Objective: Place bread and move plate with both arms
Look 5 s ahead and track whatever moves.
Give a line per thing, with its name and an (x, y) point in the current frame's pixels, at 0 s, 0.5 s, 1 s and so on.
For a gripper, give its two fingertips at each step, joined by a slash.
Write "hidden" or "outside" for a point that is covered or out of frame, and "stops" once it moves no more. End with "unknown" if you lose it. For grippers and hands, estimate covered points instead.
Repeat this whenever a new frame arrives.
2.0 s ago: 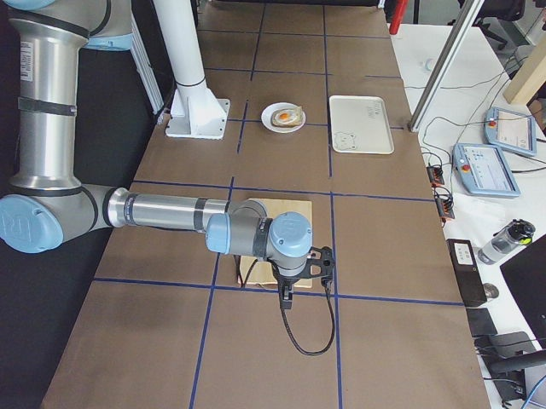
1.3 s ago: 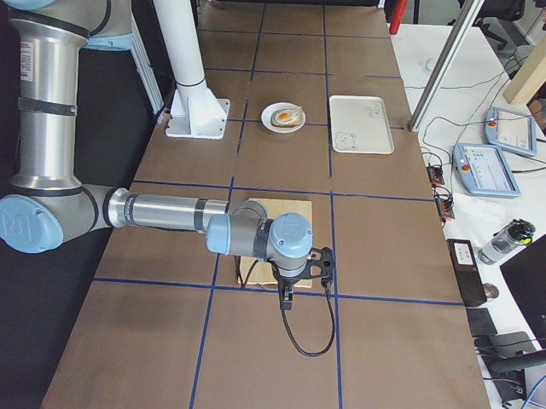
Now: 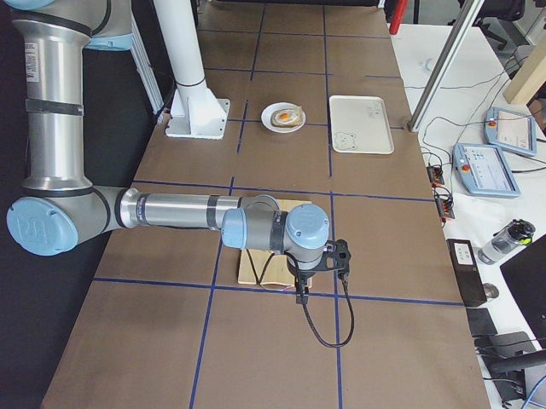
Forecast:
robot's right gripper: (301, 264)/(301, 296) (302, 258)/(302, 289) (299, 239)/(297, 267) (293, 232)/(290, 258) (287, 235)/(286, 256) (285, 241)/(283, 259) (283, 244)/(282, 259) (282, 246)/(281, 260) (282, 253)/(281, 258) (282, 253)/(282, 255) (285, 245)/(285, 246)

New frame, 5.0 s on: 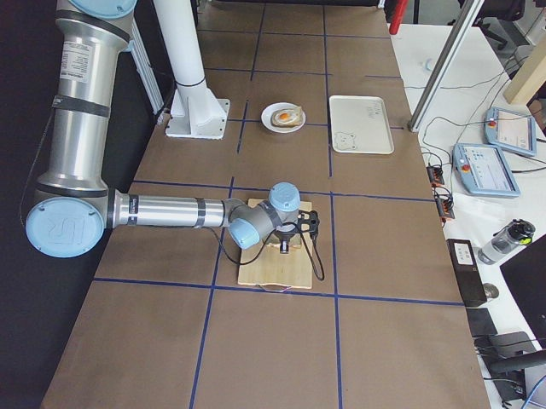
plain bread slice: (286, 239) (293, 219) (303, 189) (319, 139) (306, 113) (287, 110) (282, 113) (283, 113) stops
robot's right gripper: (285, 244)/(285, 245) (289, 226)/(289, 227) (305, 190)/(305, 192) (318, 137)/(318, 138) (303, 110)/(303, 111) (285, 112)/(285, 113) (281, 117)/(281, 118) (284, 118)/(284, 119) (287, 113)/(285, 123) (300, 108)/(296, 126) (316, 118)/(314, 135)

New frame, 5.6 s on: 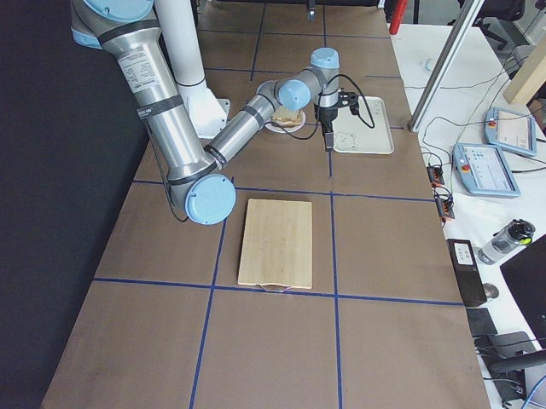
robot's left gripper: (311, 21)/(312, 22) (306, 44)/(309, 42) (293, 64)/(297, 58) (286, 83)/(289, 79) (281, 97)/(284, 94) (279, 104)/(282, 101) (280, 106)/(282, 104) (280, 108)/(282, 106) (278, 112)/(280, 110) stops
robot's right gripper: (325, 135)/(328, 151) (326, 153)/(332, 171) (325, 157)/(332, 176) (322, 164)/(328, 184) (314, 195)/(321, 218) (309, 211)/(313, 236) (310, 217)/(314, 242) (311, 219)/(314, 245) stops

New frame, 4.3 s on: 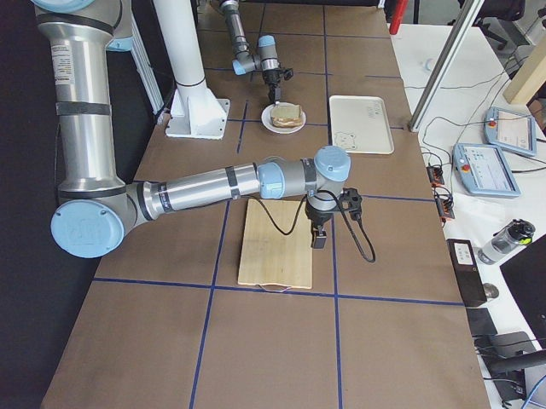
plain bread slice: (287, 113) (290, 111) (295, 108) (328, 98) (352, 106) (363, 111) stops
round white plate: (283, 118) (287, 115) (292, 112) (325, 102) (349, 110) (360, 115) stops
toast with fried egg: (287, 118) (290, 115) (295, 112) (328, 102) (352, 110) (363, 115) stops
robot's left gripper: (277, 112)/(279, 111) (277, 110)/(278, 110) (285, 104)/(285, 104) (313, 96)/(313, 96) (342, 105)/(343, 104) (348, 112)/(348, 111) (346, 111)/(350, 110) (344, 90)/(356, 86) (344, 52)/(354, 52) (340, 15)/(345, 19) outside
robot's right gripper: (311, 220)/(314, 246) (310, 222)/(313, 247) (309, 224)/(312, 250) (308, 227)/(311, 253) (308, 228)/(311, 254) (308, 229)/(310, 256) (309, 229)/(311, 256) (309, 229)/(311, 256) (306, 242)/(308, 271) (298, 256)/(300, 287) (289, 264)/(289, 295)

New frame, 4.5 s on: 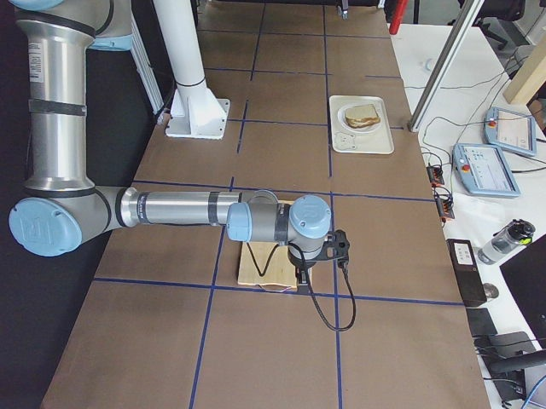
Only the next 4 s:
robot's left gripper: (341, 17)/(345, 21) outside/(335, 0) outside outside outside stops
robot's right gripper: (299, 255)/(301, 286) (289, 264)/(290, 294) stops

